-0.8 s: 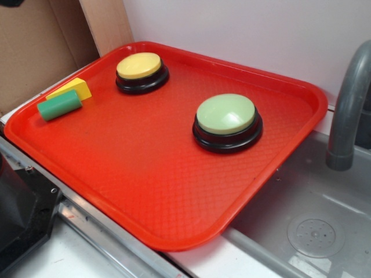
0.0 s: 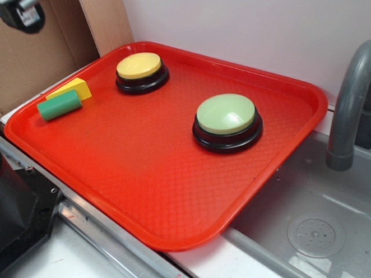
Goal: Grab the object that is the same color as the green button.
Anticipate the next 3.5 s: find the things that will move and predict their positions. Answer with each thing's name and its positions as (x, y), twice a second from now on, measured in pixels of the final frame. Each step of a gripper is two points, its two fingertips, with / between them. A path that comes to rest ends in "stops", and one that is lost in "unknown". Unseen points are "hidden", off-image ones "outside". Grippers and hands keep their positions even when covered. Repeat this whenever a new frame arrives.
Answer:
green cylinder: (60, 105) (60, 105) (60, 105) (60, 105) (59, 105) (63, 97) (68, 89) (73, 81)
robot's right gripper: (9, 16)/(38, 28) (19, 54)/(44, 70) (19, 71)/(46, 88) (32, 87)/(60, 103) (39, 103)/(67, 118) (42, 111)/(66, 120) (46, 115)/(66, 119) (57, 92)/(79, 95)

